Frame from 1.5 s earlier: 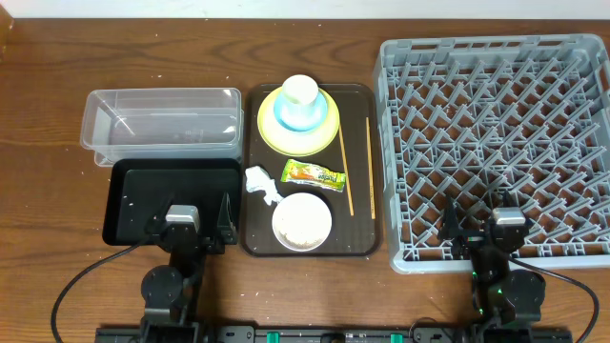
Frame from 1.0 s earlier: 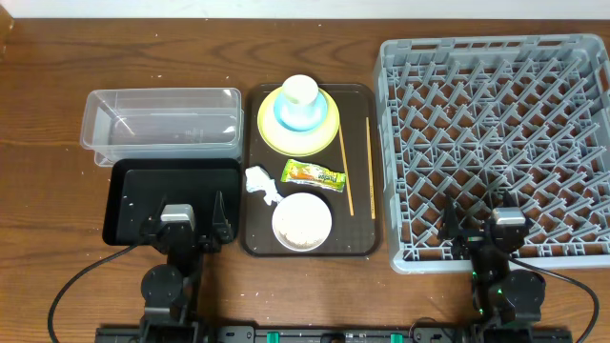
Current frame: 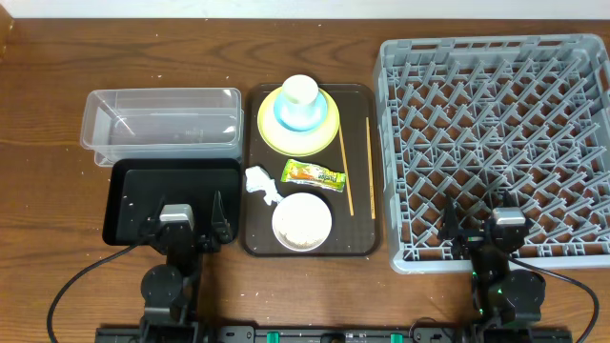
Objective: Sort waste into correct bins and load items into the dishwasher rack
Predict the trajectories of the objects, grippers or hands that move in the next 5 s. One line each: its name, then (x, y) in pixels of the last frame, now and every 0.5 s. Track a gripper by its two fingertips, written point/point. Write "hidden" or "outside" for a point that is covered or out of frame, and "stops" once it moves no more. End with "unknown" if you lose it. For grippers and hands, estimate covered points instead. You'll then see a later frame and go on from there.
robot's left gripper: (167, 195)/(218, 194) (167, 195)/(218, 194) (167, 195)/(218, 194) (167, 195)/(218, 194) (167, 195)/(218, 194) (167, 195)/(218, 194) (167, 195)/(218, 194) (167, 195)/(218, 194) (176, 194)/(227, 196) (179, 188)/(234, 200) (219, 176)/(263, 176)

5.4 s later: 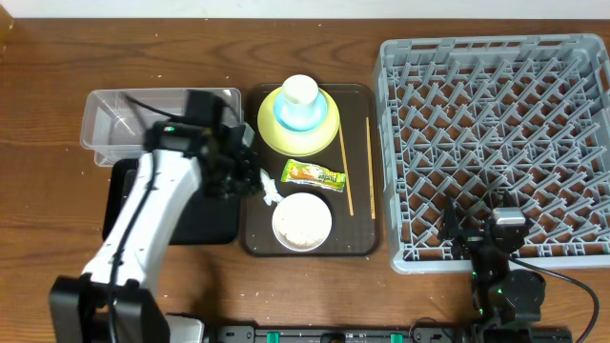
crumpled white napkin: (262, 184) hidden hidden hidden hidden hidden hidden hidden hidden (195, 130) hidden
robot's left gripper: (259, 189)/(263, 188) (259, 176)/(280, 172) (256, 176)/(272, 167) (257, 183)/(275, 171) (260, 190)/(279, 177) (262, 194)/(278, 184) (268, 183)/(274, 179) (219, 128)/(222, 125) (170, 110)/(174, 105) (178, 123)/(195, 101) (257, 163)/(271, 155)

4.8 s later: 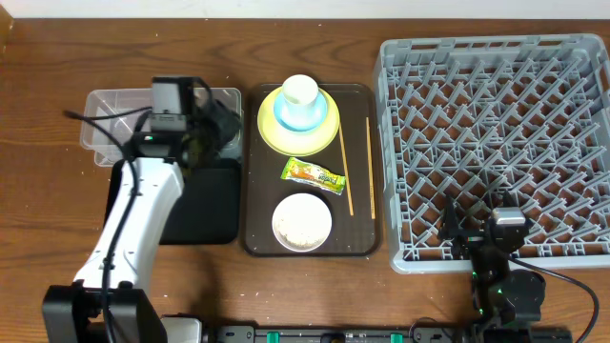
white bowl: (301, 222) (301, 222) (301, 222) (295, 220) (280, 217) (273, 215) (273, 215) hidden (272, 215) (271, 215) (258, 204)
white rice: (301, 225) (301, 225) (301, 225) (295, 223) (280, 220) (273, 218) (273, 218) hidden hidden hidden hidden
robot's left gripper: (228, 135)/(243, 119) (282, 207)/(294, 206) (273, 223)/(287, 225) (267, 224)/(277, 225) (242, 207)/(252, 208) (239, 194)/(251, 194) (284, 207)/(296, 210) (299, 223)/(311, 226) (298, 224)/(308, 227) (299, 224)/(304, 225) (300, 220)/(301, 220)

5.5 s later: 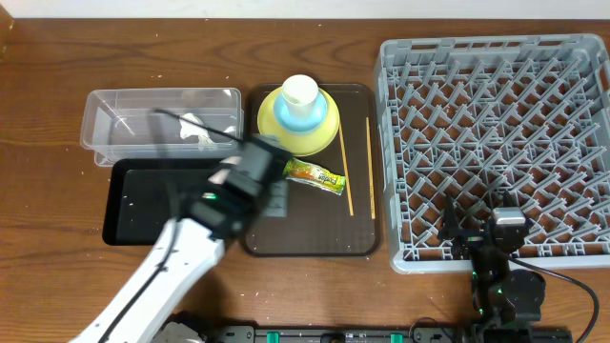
white bowl: (235, 183) (169, 200) (165, 199) (162, 198) (163, 199) (165, 200) (165, 188) (166, 178) (170, 186) (163, 182) (168, 181)
white rice: hidden (167, 204) (163, 204) (160, 204) (161, 205) (163, 206) (162, 198) (163, 195) (169, 218) stops
robot's left gripper: (267, 187)/(268, 187) (189, 178)/(190, 177) (174, 172)/(175, 171) (167, 174)/(167, 173) (164, 174)/(164, 174) (169, 177)/(170, 176) (187, 165)/(187, 165) (166, 166)/(166, 165) (162, 181)/(162, 181) (156, 177)/(156, 177) (156, 173)/(156, 173)

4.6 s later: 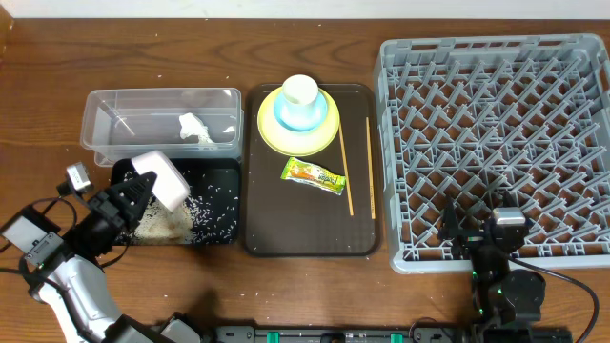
white bowl: (161, 180) (170, 181) (169, 175) (168, 168) (172, 163) (162, 164) (200, 164) (259, 181) (280, 202) (290, 203) (287, 203)
robot's left gripper: (153, 174)/(153, 174) (158, 173)/(157, 172) (154, 167)/(154, 167) (157, 157)/(157, 156) (168, 152)/(168, 152) (147, 156)/(147, 155) (183, 152)/(183, 152) (283, 164)/(284, 164) (300, 202)/(301, 202) (292, 204)/(302, 205) (300, 164)/(313, 166)

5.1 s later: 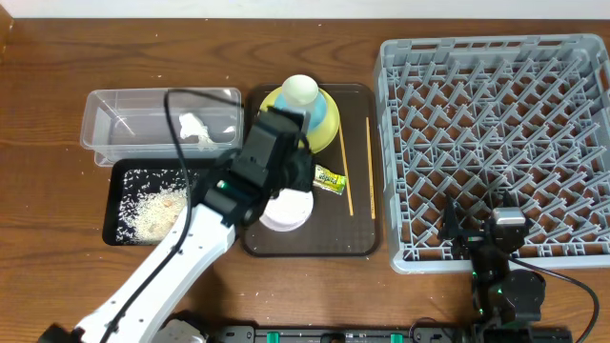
white bowl: (285, 203) (287, 200) (287, 201) (289, 217) (305, 226) (315, 226) stops
green and yellow snack wrapper: (314, 176) (314, 176) (314, 176) (314, 176) (314, 176) (314, 176) (314, 177) (298, 177) (288, 177) stops
robot's left gripper: (304, 153)/(315, 155) (281, 156)/(282, 156) (278, 165)/(280, 165) (281, 180)/(283, 180) (295, 196)/(298, 197) (301, 177)/(316, 180) (298, 169)/(317, 174) (272, 173)/(289, 176) (260, 151)/(278, 152) (276, 164)/(288, 159) (277, 186)/(287, 178)

